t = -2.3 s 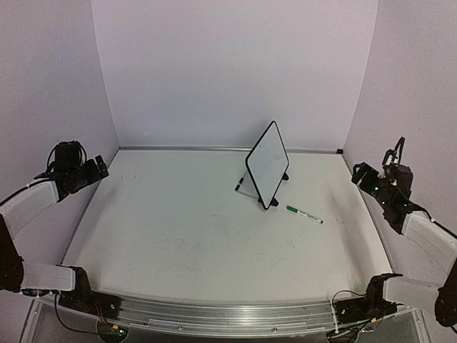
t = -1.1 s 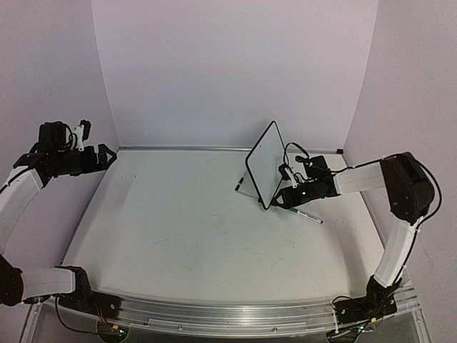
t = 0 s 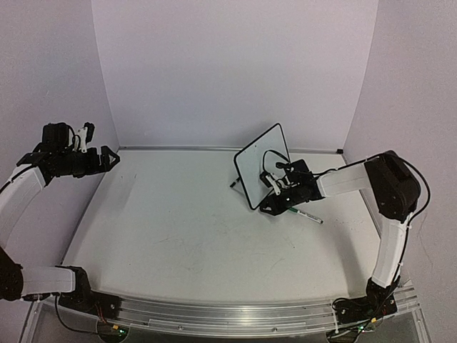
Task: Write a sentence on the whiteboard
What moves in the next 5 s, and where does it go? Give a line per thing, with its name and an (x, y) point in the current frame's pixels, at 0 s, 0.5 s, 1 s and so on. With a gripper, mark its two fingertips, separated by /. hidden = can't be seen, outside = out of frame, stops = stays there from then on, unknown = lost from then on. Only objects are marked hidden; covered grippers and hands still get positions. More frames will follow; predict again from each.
black-framed whiteboard: (263, 165) (262, 165) (261, 168) (253, 177) (244, 184) stops
green marker cap: (292, 209) (292, 209) hidden hidden hidden hidden (292, 209) (292, 209) (292, 210) (296, 207) (290, 198)
left gripper: (120, 159)/(109, 161) (120, 159)/(109, 161) (121, 159)/(110, 161) (121, 159)/(110, 161) (121, 159)/(110, 161) (121, 159)/(110, 161) (121, 159)/(111, 161) (122, 160)/(111, 162) (124, 161)/(113, 163) (127, 161)/(117, 164) (151, 173)/(136, 177)
right gripper: (260, 209)/(263, 205) (257, 207)/(261, 204) (258, 217)/(253, 207) (238, 232)/(232, 218) (221, 243)/(215, 228) (227, 244)/(218, 227) (278, 219)/(271, 210) (299, 213)/(298, 205) (300, 216)/(303, 209) (300, 217)/(303, 213) (296, 214)/(298, 211)

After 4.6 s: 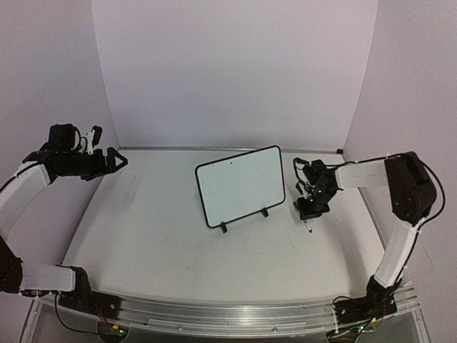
white marker: (303, 218) (297, 211) (268, 211) (239, 212) (226, 210) (223, 210) (222, 207) (216, 180) (214, 173) (214, 176) (214, 180)
green marker cap: (296, 207) (289, 197) (257, 199) (226, 201) (212, 200) (210, 202) (207, 200) (191, 176) (188, 170) (190, 173) (190, 176)
left gripper: (128, 161)/(117, 164) (155, 175)/(139, 179) (183, 184)/(168, 190) (210, 194)/(198, 201) (220, 198)/(211, 205) (216, 199)/(212, 205) (213, 196)/(210, 200) (197, 171)/(196, 175) (194, 165)/(192, 169) (196, 168)/(194, 172) (197, 171)/(195, 175)
right gripper: (300, 217)/(303, 214) (295, 213)/(298, 210) (267, 214)/(270, 211) (238, 215)/(241, 211) (228, 214)/(230, 210) (227, 223)/(229, 216) (224, 217)/(233, 209) (214, 195)/(221, 191) (209, 186)/(214, 184) (208, 184)/(212, 180) (208, 182)/(210, 178)

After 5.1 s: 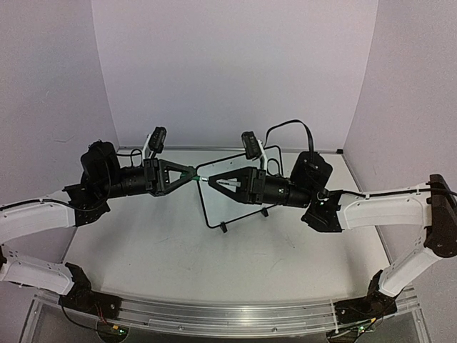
white marker: (214, 181) (213, 184) (211, 186) (215, 187) (229, 186) (244, 185) (256, 189) (255, 203) (254, 204) (257, 202) (247, 192)
green marker cap: (190, 177) (187, 180) (189, 181) (188, 182) (181, 183) (175, 183) (174, 211) (176, 236) (177, 242) stops
left gripper: (196, 171)/(195, 176) (193, 174)/(192, 178) (195, 175)/(193, 180) (194, 177)/(192, 181) (187, 177)/(186, 181) (180, 178)/(179, 182) (180, 207)/(178, 211) (183, 234)/(180, 236) (187, 234)/(171, 240) (183, 208)/(163, 211) (193, 187)/(177, 189)
right gripper: (208, 182)/(210, 178) (207, 182)/(209, 179) (206, 186)/(208, 181) (209, 187)/(212, 183) (224, 186)/(226, 183) (238, 185)/(241, 182) (251, 189)/(254, 186) (250, 203)/(252, 201) (249, 206)/(251, 203) (252, 202)/(254, 200) (242, 192)/(244, 189)

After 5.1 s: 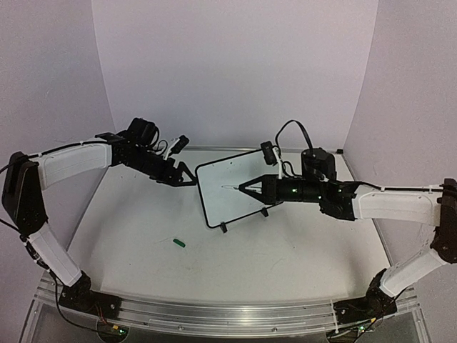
white marker: (243, 188) (231, 183) (229, 182) (225, 178) (224, 178) (221, 178) (222, 184) (222, 188) (221, 181) stops
left gripper: (197, 182)/(183, 184) (202, 177)/(197, 179) stops
right gripper: (239, 189)/(240, 186) (226, 184)/(228, 181) (224, 182)/(226, 179) (220, 179)/(222, 176) (218, 179)/(220, 176) (215, 179)/(217, 176) (216, 185)/(218, 182) (216, 189)/(218, 186) (215, 181)/(217, 179) stops

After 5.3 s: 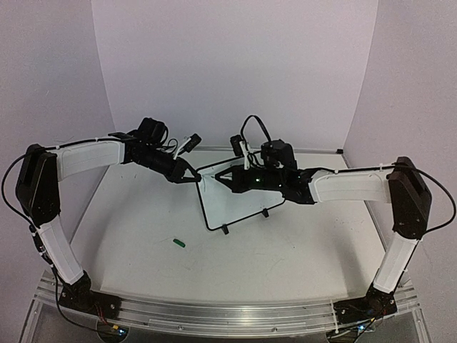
white marker: (219, 178) (222, 178) (224, 180) (222, 186) (224, 188) (225, 188) (229, 179) (228, 179) (227, 180) (228, 183) (229, 187)
right gripper: (214, 178)/(216, 175) (218, 178)/(220, 176) (219, 180)/(221, 177) (217, 186)/(219, 183) (220, 189)/(222, 186) (221, 189)/(223, 186) (224, 179)/(226, 177) (223, 180)/(225, 177) (222, 181)/(225, 178) (222, 184)/(225, 181) (224, 188)/(226, 185)

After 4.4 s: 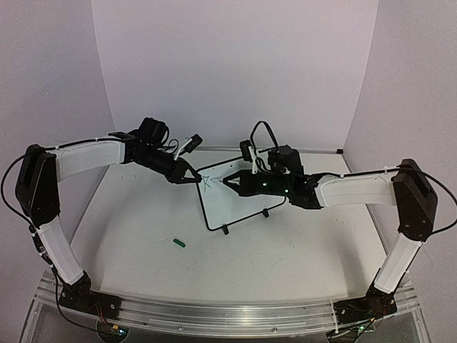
white marker: (227, 182) (229, 189) (228, 181) (227, 178) (227, 178) (229, 178) (231, 178) (231, 179) (228, 182) (232, 187) (231, 190)
right gripper: (222, 182)/(224, 179) (224, 189)/(226, 186) (223, 182)/(225, 179) (222, 179)/(224, 176) (222, 179)/(224, 176) (224, 178)/(226, 175) (227, 178)/(229, 175) (227, 180)/(229, 177) (224, 183)/(226, 180) (227, 187)/(229, 184) (227, 191)/(229, 188)

